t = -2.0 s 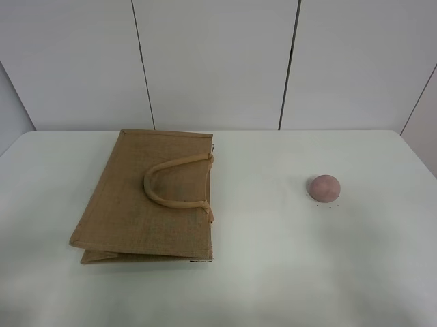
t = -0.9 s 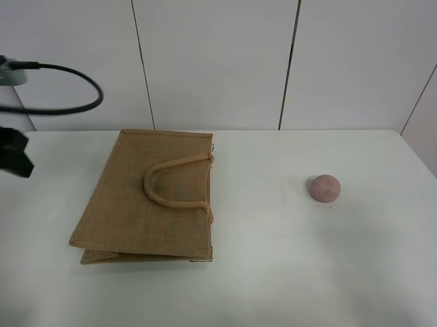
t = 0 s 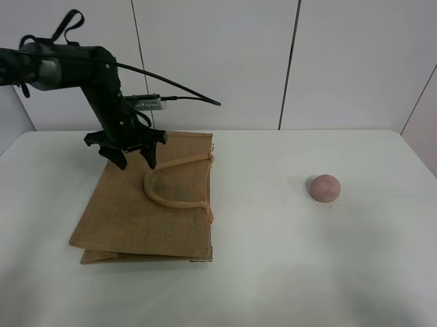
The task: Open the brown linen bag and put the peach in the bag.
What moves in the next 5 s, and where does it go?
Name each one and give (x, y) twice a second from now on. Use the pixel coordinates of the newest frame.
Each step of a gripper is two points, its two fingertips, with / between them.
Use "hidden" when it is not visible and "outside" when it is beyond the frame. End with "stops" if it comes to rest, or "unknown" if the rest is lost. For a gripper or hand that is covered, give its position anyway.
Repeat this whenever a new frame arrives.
brown linen bag: (151, 199) (151, 199) (151, 200) (150, 200) (151, 195) (150, 185) (150, 179) stops
pink peach: (324, 188) (324, 188) (324, 188) (324, 188) (324, 188) (324, 188) (324, 188) (324, 188) (324, 188) (325, 188) (311, 164)
left gripper: (124, 170)/(153, 169) (127, 178)/(155, 178) (135, 191)/(162, 191) (145, 189)/(153, 191) (132, 114)/(140, 117) (115, 66)/(127, 69) (104, 46)/(116, 50) stops
right gripper: outside outside outside outside outside outside outside (389, 199)/(418, 204) (337, 190)/(374, 189) (311, 191)/(346, 187) (300, 170)/(324, 165)

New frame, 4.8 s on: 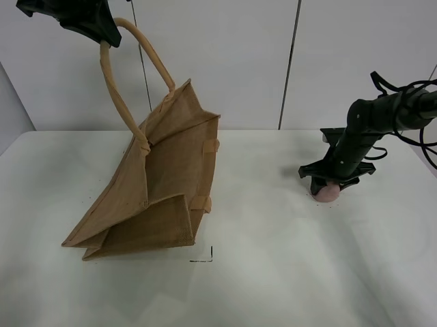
pink peach: (326, 189) (295, 138) (253, 109) (187, 147) (164, 161) (160, 174) (156, 184) stops
left gripper: (104, 45)/(117, 48) (104, 45)/(117, 48) (103, 43)/(116, 46) (97, 38)/(113, 42) stops
right gripper: (313, 195)/(339, 190) (285, 143)/(308, 137) (245, 112)/(265, 106) (178, 146)/(196, 141) (150, 165)/(168, 165) (154, 175)/(179, 171) (195, 165)/(232, 149) (261, 152)/(300, 144) (323, 149)/(366, 146) (356, 174)/(410, 170) outside

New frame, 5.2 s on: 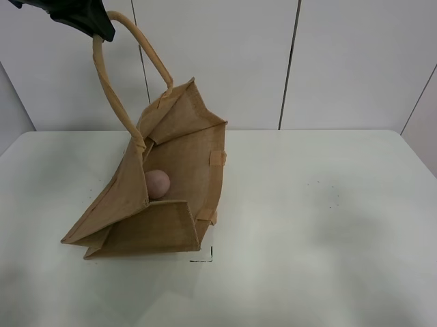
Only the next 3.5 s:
brown linen bag: (153, 178) (159, 186) (164, 202) stops
left gripper: (96, 37)/(111, 41) (113, 62)/(125, 65) (150, 143)/(158, 145) (134, 155)/(155, 155) (97, 150)/(125, 151) (51, 152)/(84, 149) (4, 170)/(48, 167) outside

